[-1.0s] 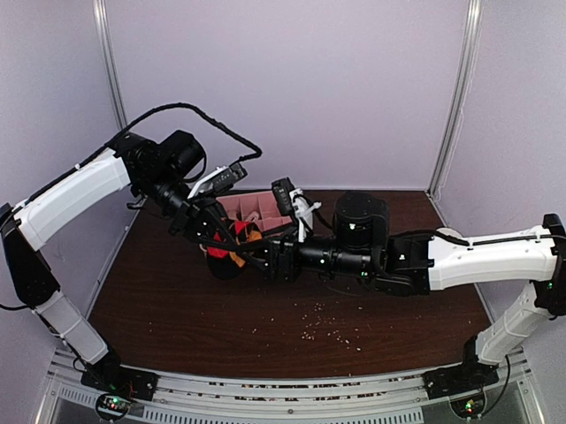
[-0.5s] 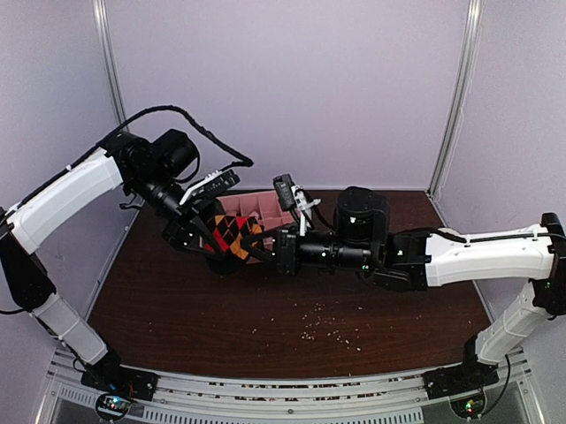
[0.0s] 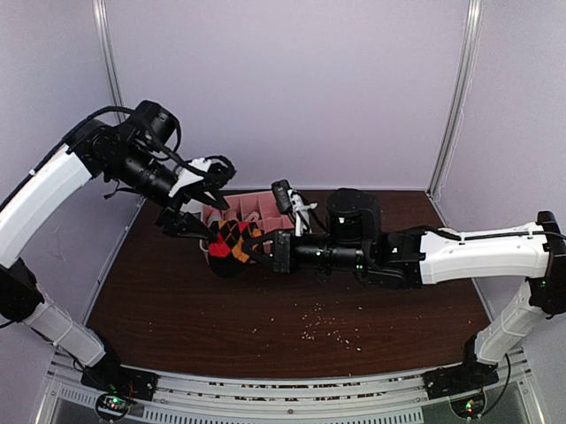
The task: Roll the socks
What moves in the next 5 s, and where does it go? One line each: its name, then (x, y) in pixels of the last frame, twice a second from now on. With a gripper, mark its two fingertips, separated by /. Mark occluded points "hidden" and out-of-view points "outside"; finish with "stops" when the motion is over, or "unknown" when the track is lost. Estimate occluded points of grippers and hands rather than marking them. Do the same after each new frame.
black, red and orange argyle socks: (233, 247) (230, 249) (227, 250) (228, 252) (228, 250) (230, 251) (230, 263) (229, 273) (226, 268) (231, 255) (240, 246)
robot's left gripper: (228, 209)/(217, 239) (232, 234)/(222, 262) (234, 231)/(225, 257) (229, 231)/(225, 245) (233, 251)/(232, 255) (235, 259)/(233, 261) (238, 282)/(236, 284) (236, 288)/(234, 290) (238, 275)/(226, 289) (236, 257)/(226, 273) (235, 257)/(232, 262)
robot's right gripper: (245, 246)/(246, 246) (237, 246)/(238, 246) (231, 248)/(232, 249) (227, 245)/(230, 251) (239, 245)/(248, 259) (268, 281)/(290, 241) (253, 278)/(265, 235) (244, 275)/(246, 259) (246, 262)/(247, 260) (250, 253)/(251, 252) (253, 253)/(254, 252)

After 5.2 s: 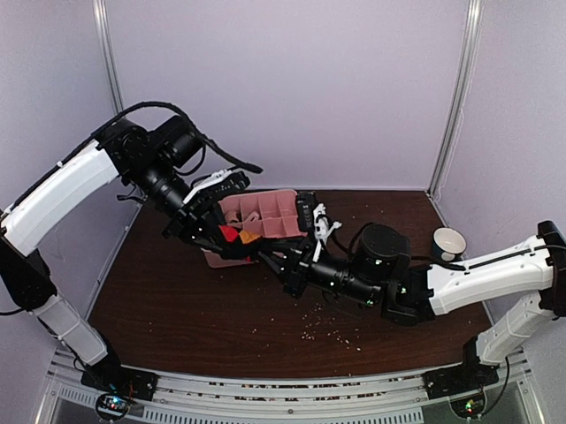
black, red and orange argyle socks: (242, 243) (242, 223) (245, 221) (250, 217) (249, 216) (243, 215) (244, 218) (248, 221) (252, 229) (255, 234) (255, 234)
robot's left gripper: (234, 249)/(232, 252) (233, 230)/(231, 232) (232, 232)/(230, 234) (231, 225)/(218, 238) (232, 213)/(222, 219) (230, 218)/(227, 220) (232, 215)/(233, 216) (242, 221)/(243, 222) (254, 235)/(256, 236) (249, 232)/(258, 239) (204, 190)/(226, 213)
robot's right gripper: (253, 246)/(254, 245) (248, 235)/(263, 223) (229, 230)/(243, 223) (250, 220)/(251, 220) (250, 219)/(251, 219) (241, 218)/(242, 218) (275, 237)/(287, 235) (308, 253)/(320, 251) (314, 256)/(326, 254) (311, 259)/(331, 257) (333, 243)/(367, 243)

